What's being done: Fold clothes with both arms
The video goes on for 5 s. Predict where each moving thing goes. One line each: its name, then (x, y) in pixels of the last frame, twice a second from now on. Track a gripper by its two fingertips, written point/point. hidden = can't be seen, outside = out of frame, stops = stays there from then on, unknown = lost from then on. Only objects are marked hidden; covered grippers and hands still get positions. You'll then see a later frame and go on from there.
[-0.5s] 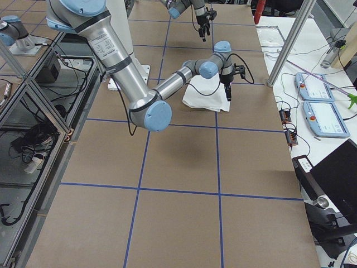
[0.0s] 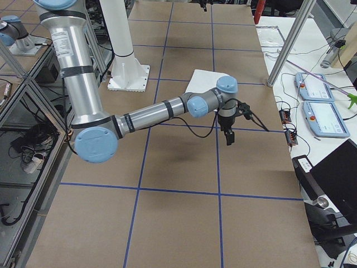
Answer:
robot's left gripper: (211, 5)/(206, 11) outside outside outside outside stops
robot's right gripper: (223, 133)/(228, 147) (191, 177)/(196, 195) (182, 178)/(185, 198) (177, 171)/(177, 191) (175, 173)/(175, 193) (174, 173)/(174, 194) (175, 173)/(176, 193) stops

